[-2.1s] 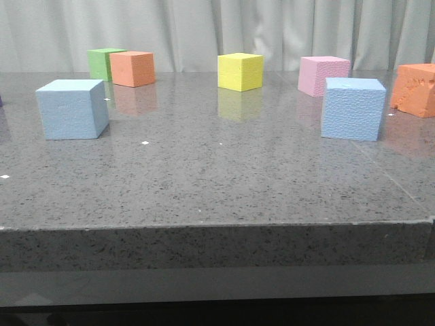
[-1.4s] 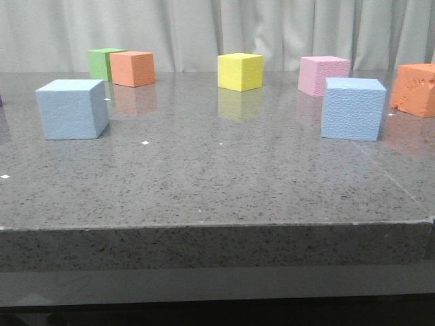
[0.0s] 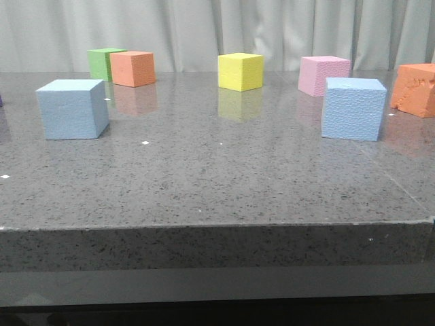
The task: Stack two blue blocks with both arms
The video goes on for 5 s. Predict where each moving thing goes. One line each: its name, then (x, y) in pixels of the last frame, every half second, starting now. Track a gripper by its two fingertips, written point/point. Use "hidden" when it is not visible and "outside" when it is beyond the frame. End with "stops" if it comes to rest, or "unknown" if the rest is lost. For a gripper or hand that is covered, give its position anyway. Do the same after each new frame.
textured blue block: (353, 109) (353, 109) (353, 109) (353, 109) (353, 109) (353, 109) (353, 109) (353, 109) (352, 108) (318, 83) (276, 80)
robot's right gripper: outside outside outside outside outside outside (337, 13)/(395, 14) (333, 43)/(389, 47) (322, 85)/(374, 88) (305, 71)/(347, 74) (222, 46)/(265, 48)

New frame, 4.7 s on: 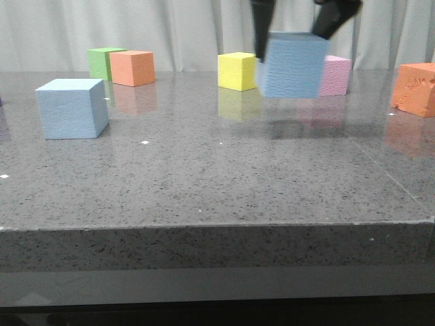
textured blue block: (292, 65) (263, 93) (243, 108) (239, 108) stops
robot's left gripper: outside outside outside outside outside outside outside outside outside (29, 18)/(78, 16) (42, 81)/(90, 83)
robot's right gripper: (260, 43)/(302, 46) (222, 80)/(262, 80) (216, 88)/(256, 88) (213, 67)/(264, 67) outside outside outside outside stops

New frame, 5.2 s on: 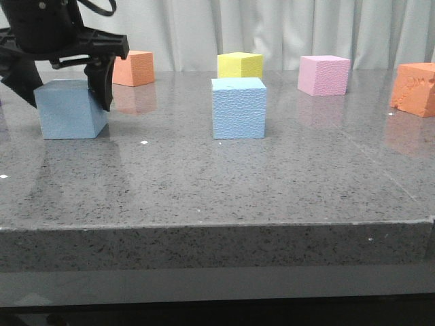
smooth blue block: (71, 109) (73, 107) (155, 10) (201, 20) (232, 40) (235, 52) (238, 54) (239, 56) stops
robot's left gripper: (45, 102)/(92, 103) (57, 105)/(94, 104) outside/(173, 8) outside (234, 30)/(239, 48) (237, 41)/(243, 58) (239, 39)/(243, 58) (238, 33)/(245, 54) outside outside outside

